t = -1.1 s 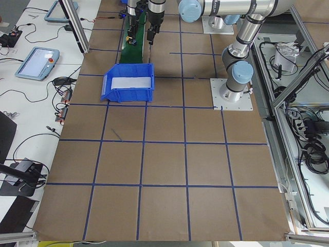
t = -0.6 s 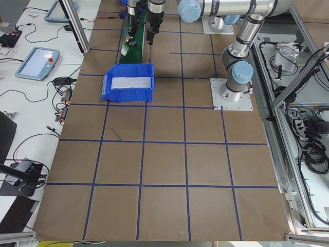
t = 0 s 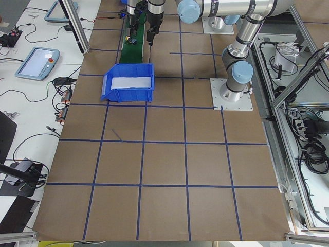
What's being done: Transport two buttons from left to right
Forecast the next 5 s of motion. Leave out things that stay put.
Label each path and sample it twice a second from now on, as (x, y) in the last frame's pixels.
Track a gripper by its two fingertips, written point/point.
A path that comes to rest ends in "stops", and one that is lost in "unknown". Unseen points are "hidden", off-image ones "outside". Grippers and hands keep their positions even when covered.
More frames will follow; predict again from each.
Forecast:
yellow-capped push button: (131, 40) (132, 39) (130, 40) (128, 34) hidden hidden hidden hidden hidden hidden hidden
robot's right gripper: (130, 42)/(135, 38) (131, 43)/(136, 38) (132, 43)/(134, 41) (130, 38)/(132, 36) (129, 20)/(129, 17) outside outside outside outside outside outside

